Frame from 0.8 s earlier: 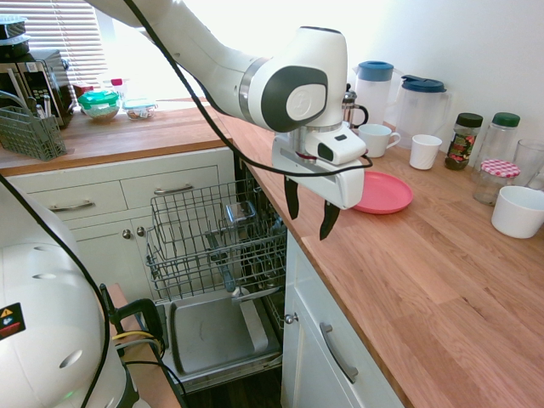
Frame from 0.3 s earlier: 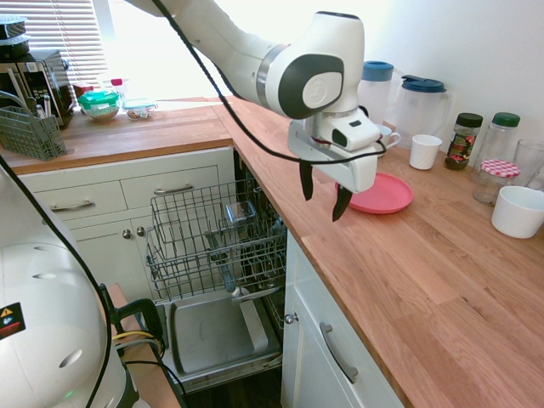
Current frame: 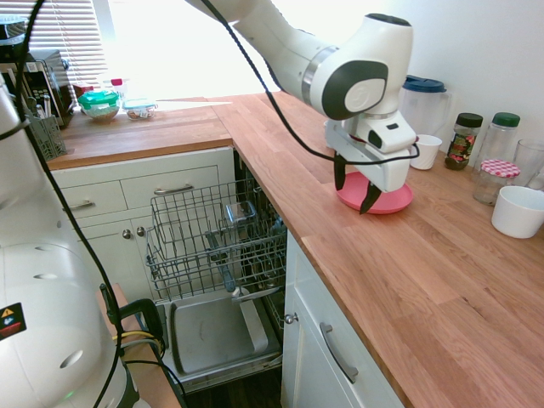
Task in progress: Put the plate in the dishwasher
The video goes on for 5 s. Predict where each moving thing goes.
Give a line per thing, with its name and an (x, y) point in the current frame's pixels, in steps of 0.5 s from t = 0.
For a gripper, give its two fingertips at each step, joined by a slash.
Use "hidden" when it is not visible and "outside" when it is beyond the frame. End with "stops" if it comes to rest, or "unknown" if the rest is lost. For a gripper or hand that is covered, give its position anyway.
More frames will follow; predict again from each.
pink plastic plate: (374, 192) (372, 192) (372, 192) (371, 192) (370, 191) (365, 177) (335, 145) (246, 123) (234, 116) (231, 117) (229, 120)
gripper: (363, 211)/(341, 189) (386, 216)/(371, 190) (397, 218)/(383, 190) (396, 215)/(384, 192) (392, 215)/(385, 202) (395, 206)/(393, 203) (378, 138)/(378, 138) (277, 99)/(277, 99) (250, 80)/(250, 80) (229, 74)/(229, 74) (231, 81)/(231, 81)

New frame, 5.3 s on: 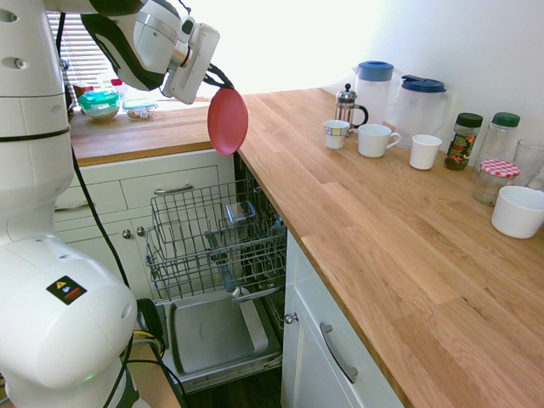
pink plastic plate: (228, 121) (209, 138) (195, 167) (203, 187) (210, 197) (208, 199) (208, 202) (204, 204) (200, 209) (195, 214) (192, 218)
gripper: (228, 88)/(228, 88) (212, 105)/(212, 105) (200, 136)/(200, 136) (208, 162)/(208, 162) (213, 169)/(213, 169) (212, 170)/(212, 170) (212, 174)/(212, 174) (204, 174)/(204, 174) (199, 179)/(199, 179) (197, 185)/(197, 185) (196, 179)/(192, 186)

